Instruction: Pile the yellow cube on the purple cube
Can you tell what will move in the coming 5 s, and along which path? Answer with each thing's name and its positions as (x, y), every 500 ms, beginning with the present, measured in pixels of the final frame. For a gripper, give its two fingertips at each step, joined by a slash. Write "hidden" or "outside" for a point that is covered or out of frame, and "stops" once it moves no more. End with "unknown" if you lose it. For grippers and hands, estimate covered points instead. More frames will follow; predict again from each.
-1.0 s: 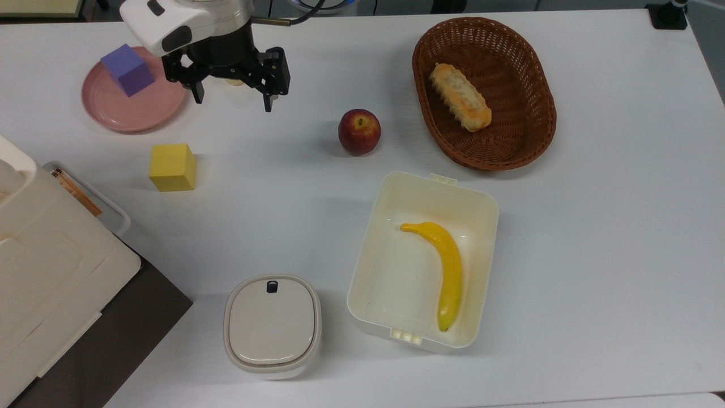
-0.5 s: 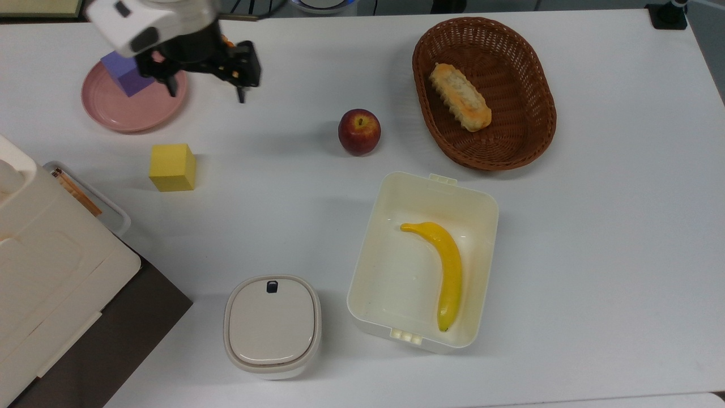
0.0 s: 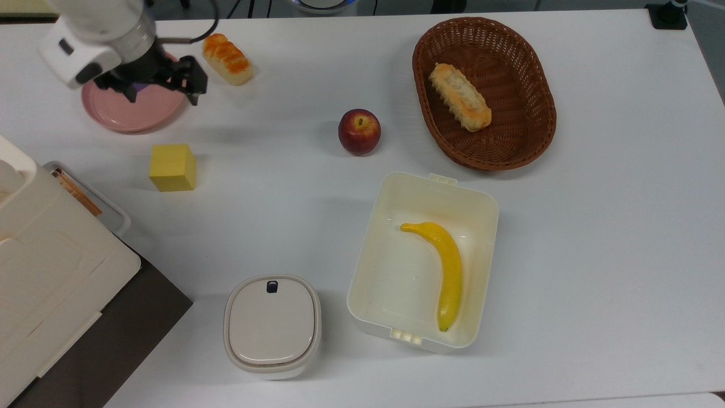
yellow cube: (172, 168) (172, 168) (173, 168) (177, 161) (171, 125) (137, 63) (118, 26) (110, 39) (108, 45) stops
gripper: (136, 98)/(192, 100) (134, 136)/(186, 137) (146, 160)/(195, 160) (158, 163)/(186, 163) (160, 119)/(190, 119) (115, 49)/(147, 47) (107, 16)/(135, 15) (91, 32)/(117, 30) (86, 39)/(121, 36) (71, 34)/(123, 28) (139, 62)/(198, 55)

